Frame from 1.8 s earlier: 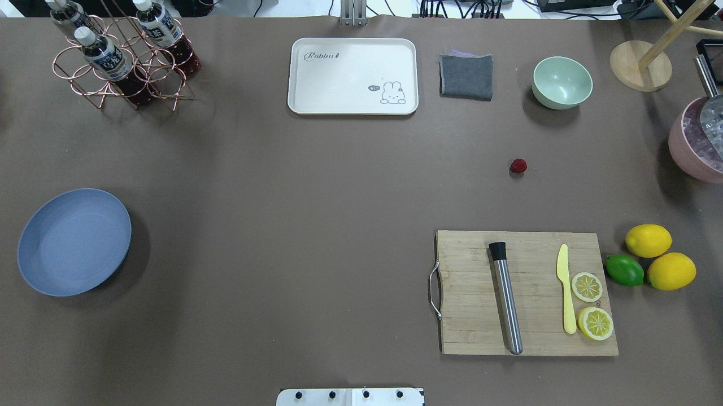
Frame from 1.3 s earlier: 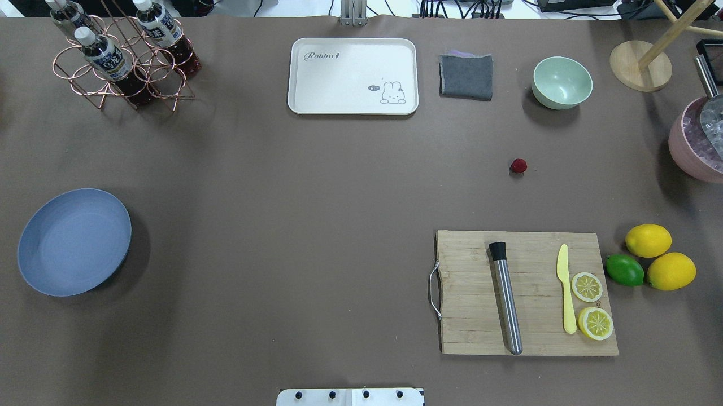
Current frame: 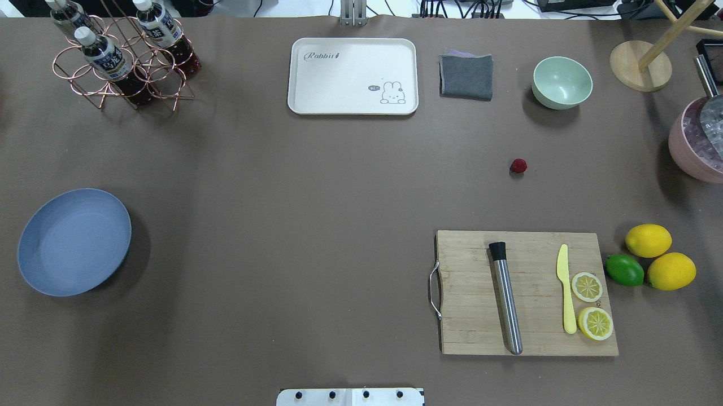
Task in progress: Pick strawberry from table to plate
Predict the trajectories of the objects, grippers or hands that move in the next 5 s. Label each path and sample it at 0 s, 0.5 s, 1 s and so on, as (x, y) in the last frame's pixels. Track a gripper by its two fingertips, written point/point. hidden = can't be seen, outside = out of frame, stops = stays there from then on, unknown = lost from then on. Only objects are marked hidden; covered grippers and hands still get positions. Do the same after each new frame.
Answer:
blue plate: (75, 241) (75, 241) (75, 241) (75, 241) (94, 235) (150, 225) (233, 216) (314, 207) (350, 228) (352, 240) (351, 242)
red strawberry: (519, 166) (519, 166) (519, 166) (519, 166) (519, 166) (519, 166) (519, 166) (519, 166) (519, 166) (518, 166) (498, 151)
robot's left gripper: outside outside outside/(28, 218) (18, 224)/(48, 225) (45, 226)/(49, 226) (81, 214)/(83, 214) (157, 204)/(159, 203) (256, 215)/(258, 215) (296, 238)/(298, 238) (298, 246)/(301, 246) (280, 242)/(311, 234)
robot's right gripper: outside outside outside outside outside outside (593, 124)/(634, 121) (523, 153)/(558, 148) (506, 169)/(537, 163) (509, 170)/(523, 167) (489, 156)/(502, 153)

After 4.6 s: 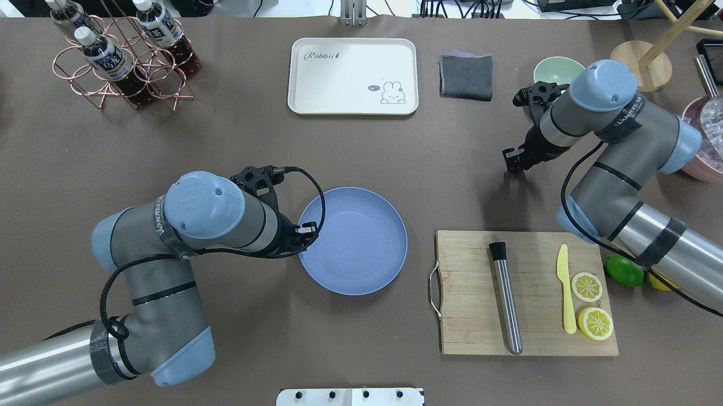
red strawberry: (516, 166) (486, 154) (419, 176) hidden hidden (359, 251) stops
robot's left gripper: (296, 247)/(303, 245) (274, 236)/(309, 226) (224, 184)/(266, 175) (169, 151)/(212, 145) (160, 152)/(203, 145) (145, 163)/(187, 158) (54, 149)/(98, 149) outside outside outside outside
robot's right gripper: (509, 169)/(521, 167) (479, 153)/(491, 150) (406, 183)/(420, 182) (350, 245)/(365, 243) (345, 255)/(360, 254) (365, 216)/(410, 214) (520, 149)/(567, 142) (706, 136)/outside outside outside outside

